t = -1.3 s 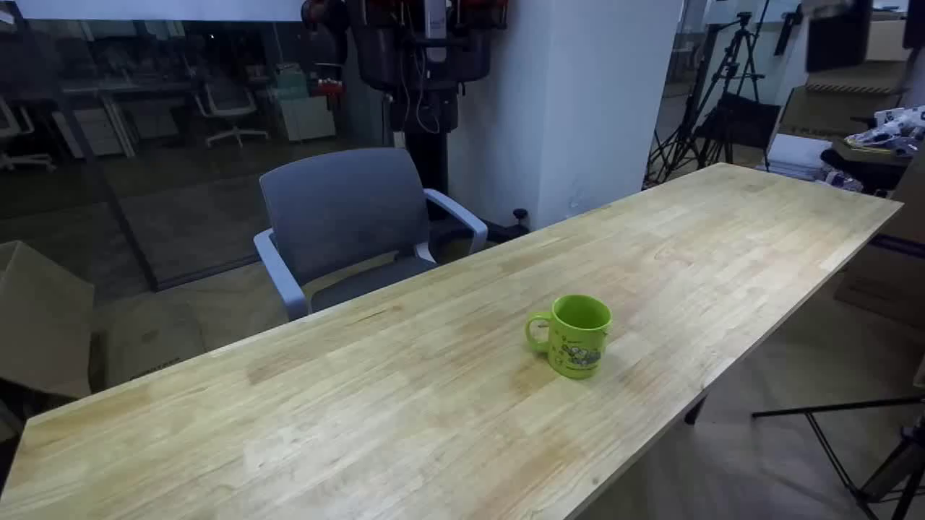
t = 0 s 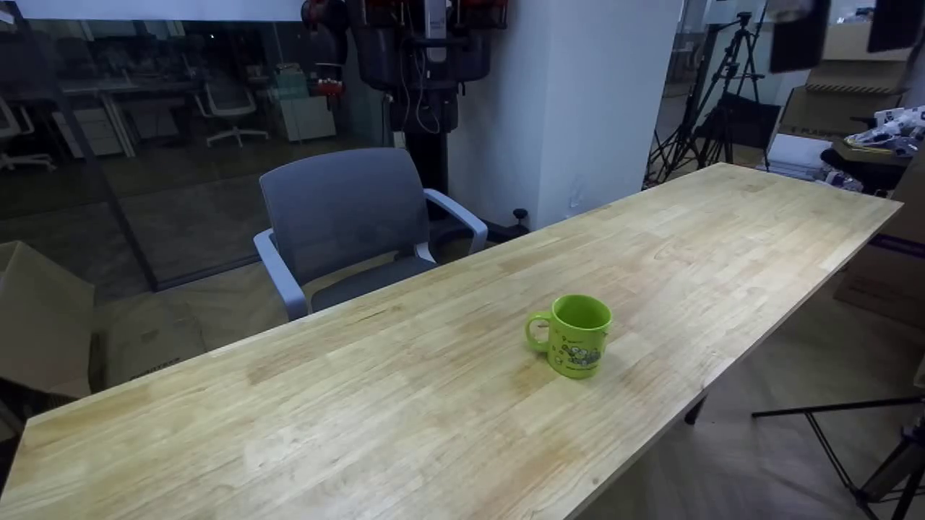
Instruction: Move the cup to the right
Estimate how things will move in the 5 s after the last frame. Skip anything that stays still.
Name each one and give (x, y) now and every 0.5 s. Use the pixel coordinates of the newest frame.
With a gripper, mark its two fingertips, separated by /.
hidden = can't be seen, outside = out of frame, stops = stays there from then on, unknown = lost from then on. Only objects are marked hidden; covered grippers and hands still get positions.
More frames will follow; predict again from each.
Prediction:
gripper: (879, 48)/(789, 66) (703, 109)/(631, 117) (638, 187)/(580, 200) (630, 205)/(574, 220) (622, 251)/(572, 264) (633, 283)/(587, 297) (636, 285)/(590, 298) (627, 295)/(583, 309) (613, 314)/(584, 324) (598, 324)/(592, 326) (597, 323)/(592, 325)

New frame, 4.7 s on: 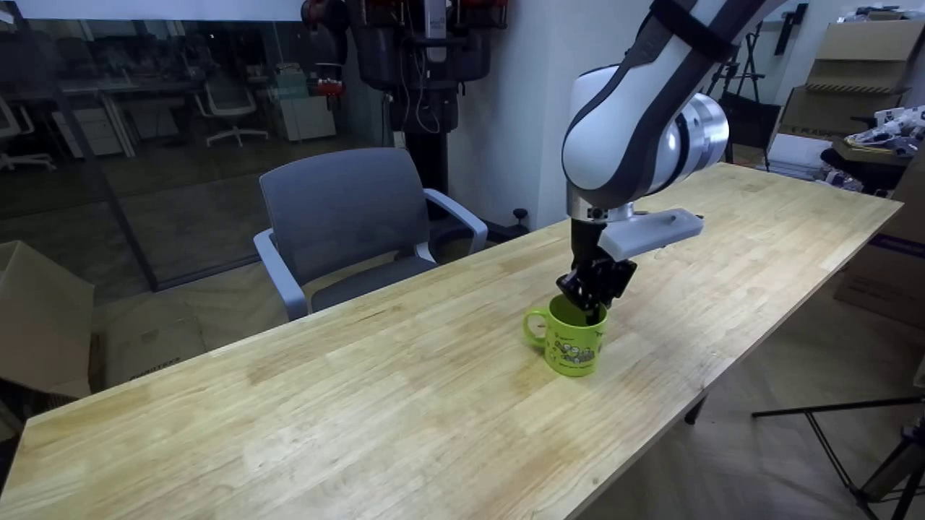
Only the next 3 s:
green printed mug: (569, 334) (569, 334) (588, 302) (612, 273) (631, 277) stops
gripper: (597, 323)/(592, 325) (597, 323)/(592, 325) (607, 296)/(602, 297) (640, 274)/(634, 274) (661, 277)/(656, 276) stops

